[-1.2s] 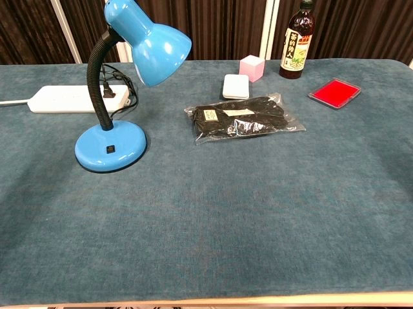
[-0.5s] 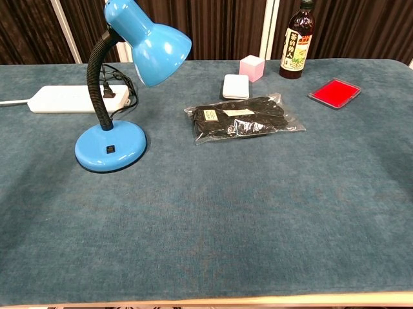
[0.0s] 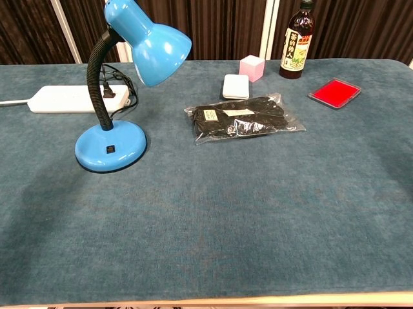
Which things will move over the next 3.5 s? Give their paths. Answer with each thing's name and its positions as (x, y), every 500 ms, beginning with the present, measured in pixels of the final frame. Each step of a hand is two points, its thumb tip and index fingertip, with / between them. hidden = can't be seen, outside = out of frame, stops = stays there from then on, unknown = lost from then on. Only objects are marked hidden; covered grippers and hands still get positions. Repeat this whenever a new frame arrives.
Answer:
left robot hand: outside (43, 168)/(73, 125) (68, 180)/(99, 139) (78, 186)/(108, 146) (80, 191)/(110, 150) (81, 179)/(111, 128) (81, 155)/(112, 93) outside

